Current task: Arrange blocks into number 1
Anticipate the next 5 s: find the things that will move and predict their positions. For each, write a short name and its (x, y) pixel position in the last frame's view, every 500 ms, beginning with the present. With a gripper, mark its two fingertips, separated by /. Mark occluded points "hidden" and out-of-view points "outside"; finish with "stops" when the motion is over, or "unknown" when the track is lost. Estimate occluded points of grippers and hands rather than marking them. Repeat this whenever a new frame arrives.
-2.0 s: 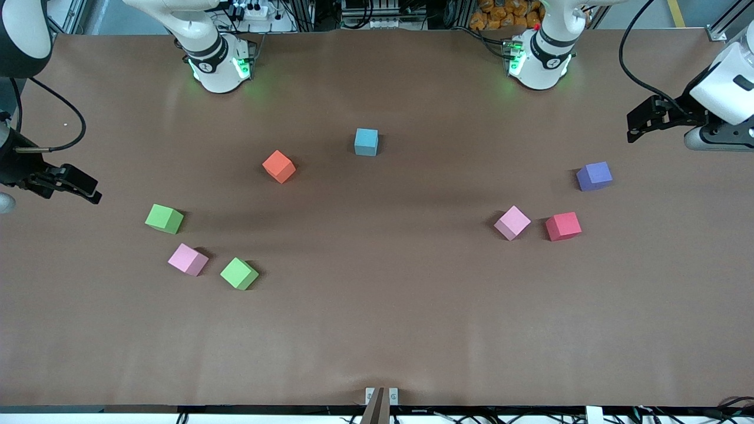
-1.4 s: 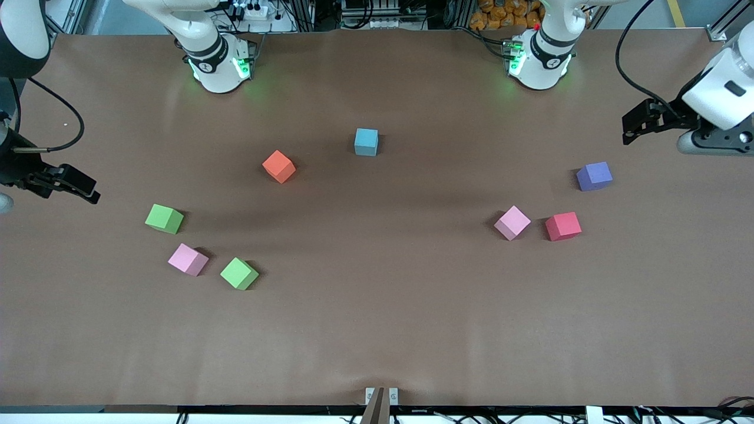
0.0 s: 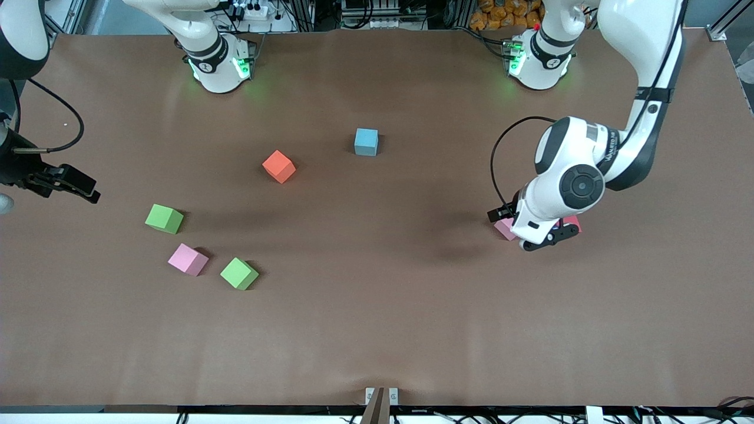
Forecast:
pink block: (512, 223) (512, 223) (512, 223) (511, 225) (468, 224) hidden hidden hidden hidden hidden hidden
robot's left gripper: (496, 216)/(528, 204) (500, 221)/(526, 204) (501, 228)/(523, 209) (500, 234)/(518, 220) (462, 229)/(480, 221) (382, 199)/(401, 196) (353, 181)/(372, 180) (350, 168)/(368, 168) stops
robot's right gripper: (53, 194)/(97, 199) (57, 194)/(100, 199) (63, 195)/(107, 199) (68, 193)/(112, 196) (74, 188)/(118, 191) (79, 186)/(123, 189) (92, 191)/(133, 196) (126, 208)/(158, 219) (157, 233)/(183, 251) (185, 256)/(210, 275) (205, 271)/(231, 288)

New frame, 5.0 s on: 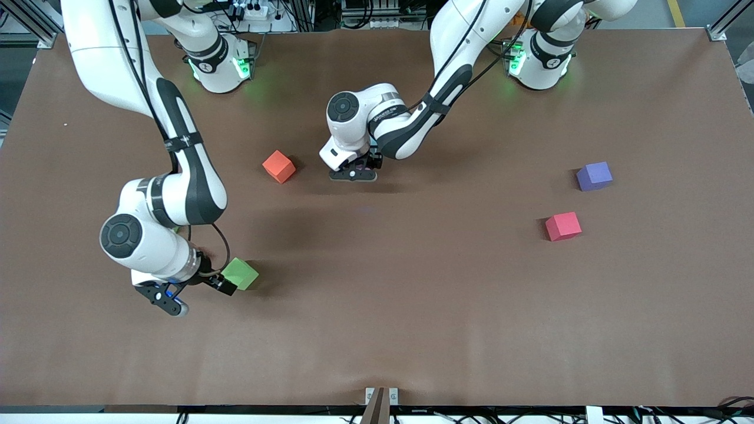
green block: (239, 273) (239, 273) (240, 273) (241, 274) (243, 276) (257, 271) (307, 243) (352, 206) (357, 191) (360, 182) (363, 176)
robot's left gripper: (351, 169)/(369, 169) (352, 168)/(369, 168) (352, 163)/(370, 163) (350, 159)/(377, 159) (342, 162)/(374, 162) (394, 207)/(427, 197) (486, 252)/(518, 238) (538, 250)/(570, 238) (545, 239)/(577, 229) (551, 233)/(583, 225) (556, 234)/(589, 226)
robot's right gripper: (205, 271)/(232, 288) (215, 269)/(239, 287) (220, 263)/(244, 281) (224, 264)/(248, 282) (231, 268)/(246, 280) (242, 270)/(259, 280) (304, 237)/(325, 242) (346, 208)/(366, 209) (350, 193)/(369, 193) (349, 181)/(368, 180) (352, 176)/(371, 175)

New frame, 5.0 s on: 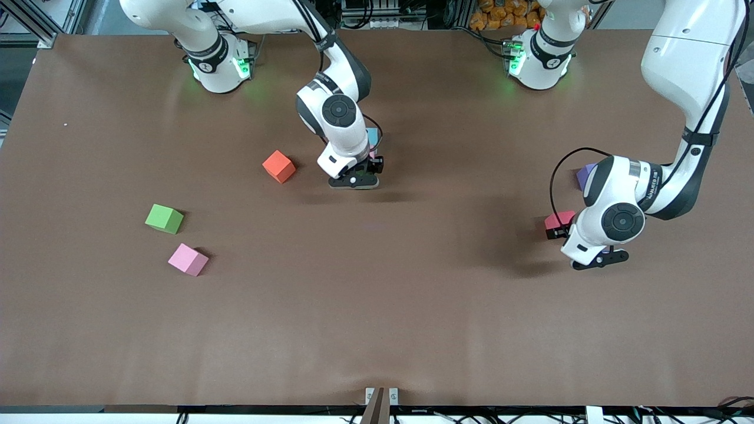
red block: (563, 226) (562, 226) (562, 226) (524, 230) (447, 226) (390, 214) (373, 204) (369, 200) (367, 197) stops
robot's left gripper: (556, 234)/(589, 226) (551, 229)/(583, 222) (547, 229)/(570, 224) (515, 243)/(536, 237) (430, 226)/(451, 222) (373, 211)/(393, 208) (361, 204)/(381, 201) (356, 199)/(376, 197) stops
robot's right gripper: (352, 176)/(371, 175) (350, 173)/(376, 172) (316, 191)/(348, 195) (234, 218)/(264, 229) (160, 238)/(189, 249) (159, 244)/(185, 258) (165, 247)/(188, 262) (162, 251)/(184, 267) (170, 251)/(190, 269) (173, 253)/(193, 270) (180, 253)/(200, 268)

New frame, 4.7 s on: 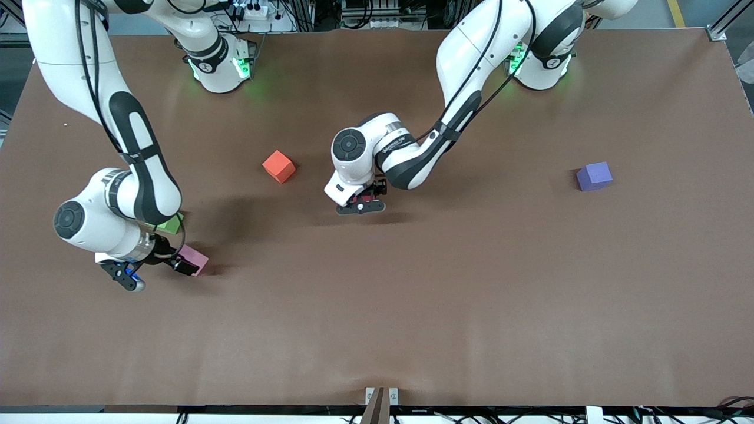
pink block: (188, 260) (191, 262) (192, 270) (245, 264) (311, 247) (361, 233) (368, 227) (372, 218) (368, 214) (363, 212) (360, 214)
robot's left gripper: (353, 197)/(372, 195) (350, 195)/(373, 193) (360, 212)/(391, 207) (412, 247)/(447, 234) (499, 277)/(534, 261) (524, 283)/(559, 266) (525, 281)/(559, 263) (523, 273)/(558, 256) (519, 253)/(554, 236) (511, 248)/(546, 232) (511, 248)/(546, 232)
robot's right gripper: (175, 253)/(196, 269) (183, 256)/(199, 267) (183, 264)/(197, 273) (238, 258)/(257, 263) (301, 245)/(322, 245) (353, 229)/(374, 228) (357, 226)/(377, 225) (362, 216)/(382, 215) (361, 212)/(380, 212) (356, 209)/(376, 209) (351, 211)/(371, 212)

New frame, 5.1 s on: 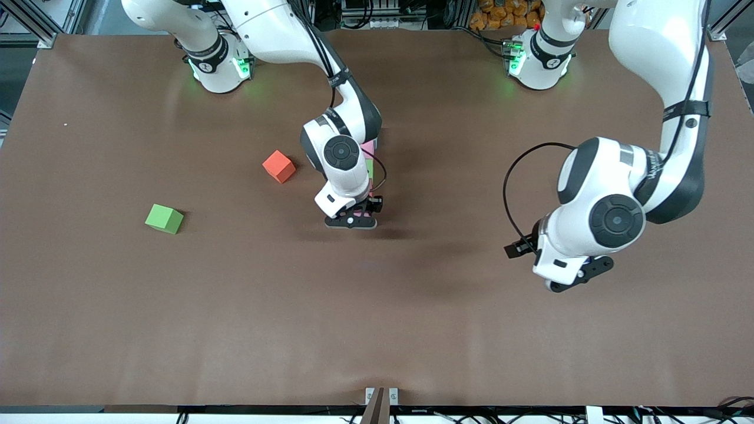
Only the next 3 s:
robot's left gripper: (514, 249)/(548, 233) (548, 242)/(583, 222) (574, 213)/(608, 191) (585, 184)/(624, 166) (608, 159)/(654, 150) (621, 133)/(674, 135) (621, 126)/(675, 128)
robot's right gripper: (349, 212)/(369, 213) (344, 211)/(374, 212) (304, 225)/(336, 231) (208, 232)/(244, 237) (118, 202)/(160, 203) (74, 183)/(120, 185) (53, 182)/(102, 187)

